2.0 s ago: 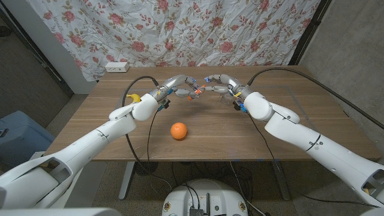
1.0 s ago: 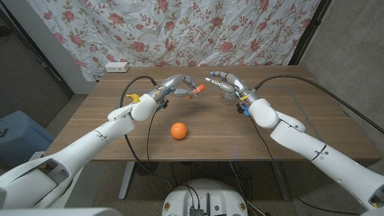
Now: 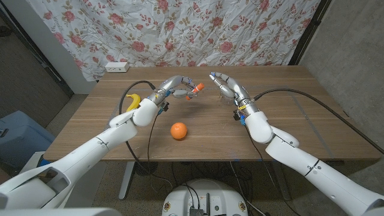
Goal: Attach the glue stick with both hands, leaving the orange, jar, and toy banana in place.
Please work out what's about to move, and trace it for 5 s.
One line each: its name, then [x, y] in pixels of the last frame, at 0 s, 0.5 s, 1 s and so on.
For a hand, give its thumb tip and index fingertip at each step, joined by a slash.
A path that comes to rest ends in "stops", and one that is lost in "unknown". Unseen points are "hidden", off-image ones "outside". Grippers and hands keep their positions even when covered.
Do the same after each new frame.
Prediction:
right robot hand: [209, 76]/[211, 74] [209, 77]/[210, 75] [207, 80]/[208, 78] [205, 81]/[207, 79] [204, 82]/[205, 80] [204, 83]/[205, 81] stops

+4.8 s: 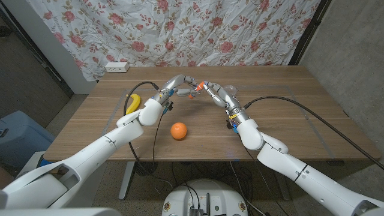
right robot hand: [203, 85]/[204, 82] [202, 86]/[204, 82] [201, 85]/[203, 82] [201, 85]/[202, 82] [200, 84]/[202, 82] [203, 83]/[205, 82] [206, 82]/[209, 82] [210, 79]/[213, 81] [215, 76]/[218, 77] [221, 72]/[222, 74] [229, 69]/[227, 72]

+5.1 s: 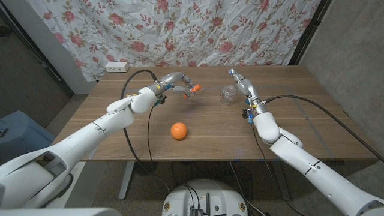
orange glue stick: [192, 91] [190, 92] [187, 93] [184, 97] [180, 100] [176, 103] [174, 106] [174, 109] stops
left robot hand: [193, 95]/[193, 88] [191, 95]/[191, 88] [186, 97]/[187, 90] [182, 101]/[184, 93] [179, 104]/[182, 97] [175, 108]/[179, 101] [174, 111]/[177, 104] [174, 113]/[177, 106] stops
right robot hand: [232, 69]/[229, 71] [240, 68]/[237, 71] [246, 67]/[242, 71] [250, 68]/[245, 73] [253, 70]/[246, 75] [254, 73]/[247, 77] [254, 73]/[246, 78] [254, 74]/[246, 79] stops

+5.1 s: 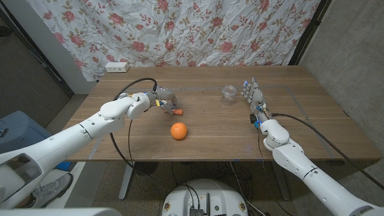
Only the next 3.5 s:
left robot hand: [172, 114]/[176, 107] [171, 116]/[177, 107] [172, 115]/[177, 105] [173, 115]/[176, 103] [176, 110]/[176, 98] [177, 104]/[175, 94] [178, 97]/[174, 89] [177, 93]/[173, 86]

